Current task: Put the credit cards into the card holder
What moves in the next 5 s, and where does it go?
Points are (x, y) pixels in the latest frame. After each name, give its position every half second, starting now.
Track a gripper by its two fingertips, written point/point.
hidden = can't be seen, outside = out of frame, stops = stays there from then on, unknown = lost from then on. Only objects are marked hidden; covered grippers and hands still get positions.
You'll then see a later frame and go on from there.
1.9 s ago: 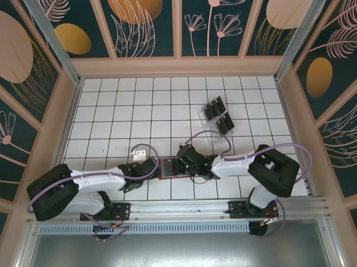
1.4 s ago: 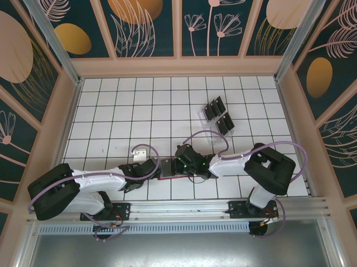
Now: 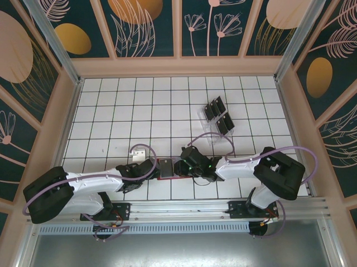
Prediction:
robot's left gripper: (135, 167)/(155, 165) (135, 167)/(154, 166) (131, 169)/(151, 168) (132, 168)/(152, 167) (132, 168)/(152, 167) (131, 168)/(151, 167) (130, 165)/(150, 163) (143, 158)/(163, 156) (144, 159)/(163, 157) stops
robot's right gripper: (176, 168)/(179, 168) (172, 167)/(175, 167) (171, 168)/(175, 168) (171, 169)/(174, 169) (168, 170)/(171, 170) (167, 168)/(171, 168) (172, 161)/(178, 161) (178, 162)/(185, 161) (178, 162)/(185, 161) (177, 163)/(184, 162) (176, 155)/(184, 155)

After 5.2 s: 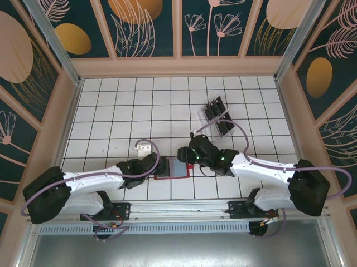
red card holder: (172, 167) (172, 167) (172, 167) (171, 168) (168, 168) (168, 168) (173, 167) (179, 166) stops
robot's left gripper: (143, 161)/(162, 160) (144, 158)/(163, 155) (146, 160)/(164, 158) (149, 160)/(167, 158) (151, 160)/(168, 159) (153, 159)/(170, 157) (160, 156)/(176, 154) (175, 158)/(190, 157) (175, 159)/(191, 157) (159, 147)/(176, 143) (145, 155)/(164, 153)
robot's right gripper: (180, 152)/(190, 152) (190, 159)/(200, 159) (194, 162)/(197, 161) (196, 164)/(196, 164) (194, 165)/(194, 165) (192, 165)/(192, 165) (191, 164)/(191, 164) (194, 157)/(198, 158) (200, 156)/(203, 156) (189, 164)/(189, 164) (183, 164)/(183, 164)

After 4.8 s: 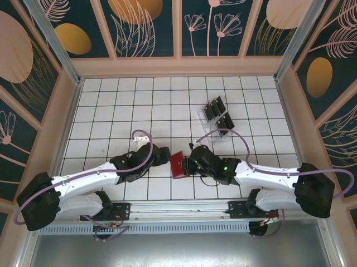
robot's left gripper: (147, 154)/(166, 150) (146, 159)/(165, 159) (151, 163)/(169, 165) (154, 164)/(172, 167) stops
robot's right gripper: (183, 164)/(183, 164) (184, 164)/(184, 164) (184, 164)/(184, 164) (183, 164)/(183, 164) (183, 164)/(183, 164) (185, 156)/(191, 156) (189, 158)/(196, 157) (193, 157)/(193, 157) (190, 156)/(190, 156) (184, 158)/(184, 158) (182, 159)/(182, 159)

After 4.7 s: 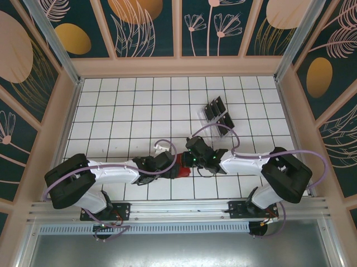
robot's left gripper: (156, 163)/(175, 167) (156, 163)/(175, 167) (156, 163)/(175, 167) (156, 163)/(175, 167) (156, 163)/(175, 167) (157, 163)/(175, 167) (155, 163)/(173, 166) (149, 157)/(168, 158) (147, 154)/(167, 155) (150, 156)/(169, 157) (150, 157)/(169, 158)

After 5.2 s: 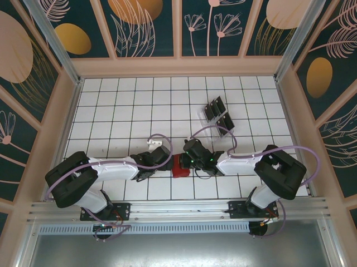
robot's right gripper: (181, 159)/(181, 159) (181, 159)/(181, 159) (181, 160)/(181, 160) (181, 161)/(181, 161) (181, 161)/(181, 161) (180, 162)/(180, 162) (180, 163)/(180, 163) (181, 165)/(181, 165) (181, 165)/(181, 165) (181, 165)/(182, 165) (181, 165)/(187, 164)

